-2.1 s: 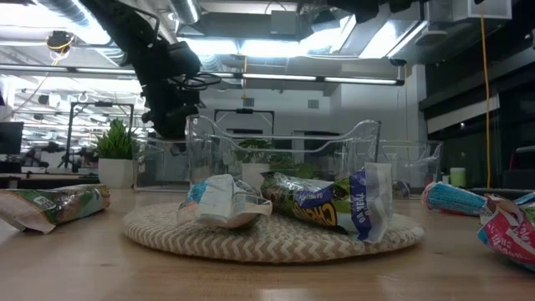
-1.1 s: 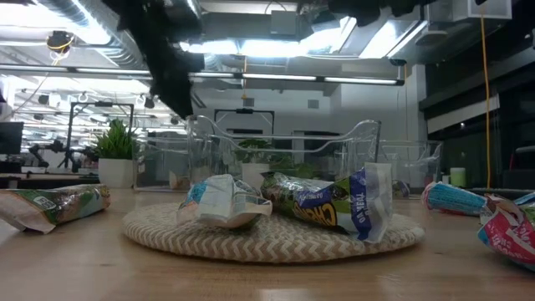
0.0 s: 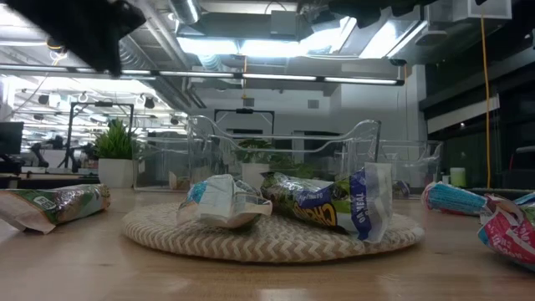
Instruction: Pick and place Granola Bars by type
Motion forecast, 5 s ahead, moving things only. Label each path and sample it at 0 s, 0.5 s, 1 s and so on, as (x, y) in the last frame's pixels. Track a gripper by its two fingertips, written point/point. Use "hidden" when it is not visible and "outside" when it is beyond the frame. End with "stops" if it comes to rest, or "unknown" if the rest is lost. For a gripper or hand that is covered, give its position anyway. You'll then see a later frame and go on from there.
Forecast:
green and white granola bar: (53, 207) (53, 207) (55, 207) (58, 207) (60, 207) (67, 175) (105, 51) hidden hidden (117, 2) (154, 18)
robot's left gripper: (119, 79)/(104, 76) (97, 146)/(65, 148) (102, 137)/(53, 130) (50, 187)/outside (68, 207)/(4, 225) (45, 192)/(37, 194) (97, 6)/(96, 5) outside outside outside (175, 8)/(175, 8)

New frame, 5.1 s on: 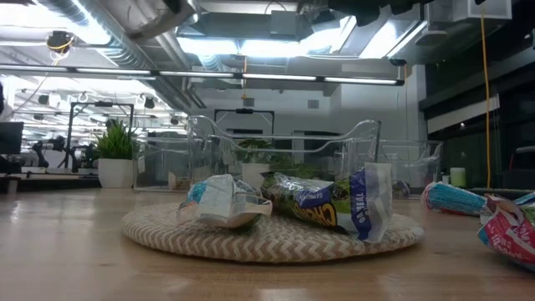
green and white granola bar: (163, 22) (175, 47) (187, 80) (185, 128) (177, 152) (175, 169) (173, 177) stops
robot's left gripper: (176, 14)/(176, 14) (194, 37)/(194, 37) (199, 71)/(199, 71) (200, 125)/(200, 125) (194, 143)/(194, 143) (191, 161)/(191, 161) (189, 160)/(190, 162) (191, 135)/(193, 137) (200, 60)/(199, 56) outside (125, 3)/outside
robot's right gripper: outside/(327, 5) outside/(327, 5) outside/(327, 5) outside/(328, 7) outside/(328, 9) (341, 0)/(329, 9) (342, 3)/(330, 12) (342, 4)/(330, 13) (347, 16)/(334, 24) stops

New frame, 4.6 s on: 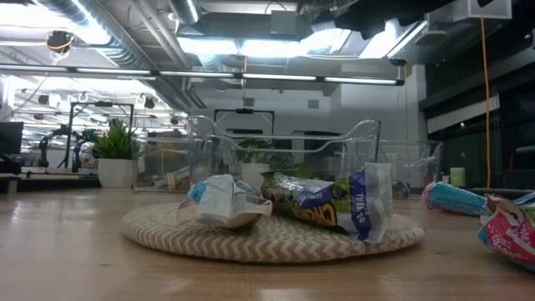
white and teal granola bar: (223, 203) (223, 203) (223, 203) (223, 203) (223, 203) (224, 203) (225, 203) (245, 203) (247, 195) hidden hidden
green and navy Chewy granola bar: (329, 201) (329, 201) (329, 201) (329, 201) (329, 201) (329, 201) (329, 201) (339, 203) (339, 202) (332, 201) (329, 200)
robot's left gripper: outside (128, 4)/outside (150, 64)/(125, 63) (209, 99)/(170, 107) (249, 143)/(197, 166) (238, 158)/(189, 179) (229, 181)/(184, 202) (237, 196)/(199, 216) (233, 191)/(223, 197) outside outside

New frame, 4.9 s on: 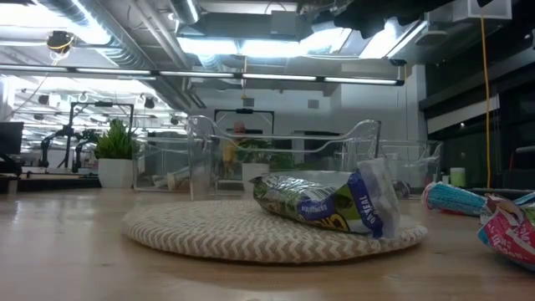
white and teal granola bar: hidden hidden hidden hidden (172, 11) (174, 51) (177, 100) (174, 143) (170, 167) (168, 173) (167, 175)
robot's left gripper: outside outside outside outside outside (183, 40)/(184, 40) (184, 98)/(185, 98) (180, 143)/(181, 143) (180, 168)/(180, 168) (180, 165)/(182, 166) (174, 117)/(177, 116)
robot's right gripper: (347, 15)/(334, 24) (347, 15)/(334, 24) (347, 15)/(334, 24) (347, 15)/(334, 24) (346, 13)/(333, 23) (344, 19)/(331, 28) (335, 14)/(324, 22) (336, 15)/(324, 23) (339, 22)/(326, 29) stops

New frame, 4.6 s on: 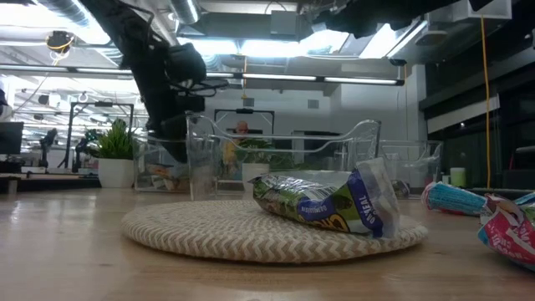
robot's left gripper: (179, 160)/(182, 161) (174, 98)/(176, 94) (147, 9)/(147, 9) (129, 21)/(129, 21) (122, 29)/(121, 29) (132, 40)/(132, 39) (130, 64)/(130, 64) (129, 65)/(128, 64) (123, 58)/(122, 57) stops

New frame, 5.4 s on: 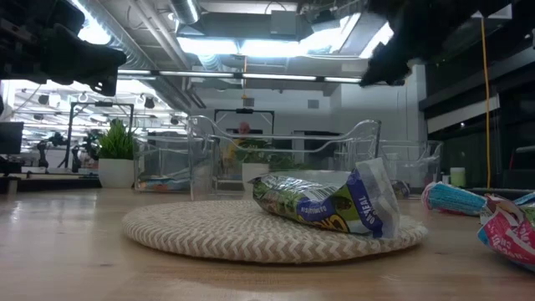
light blue and red granola bar: (461, 200) (461, 200) (461, 200) (475, 201) (479, 193) (478, 175) (470, 96) (464, 4) hidden (380, 2) (332, 15)
robot's right gripper: (367, 75)/(358, 87) (408, 127)/(408, 134) (417, 177)/(423, 176) (435, 217)/(438, 208) (452, 207)/(451, 201) (436, 191)/(436, 190) (415, 117)/(413, 118) outside outside outside (294, 3)/(294, 5)

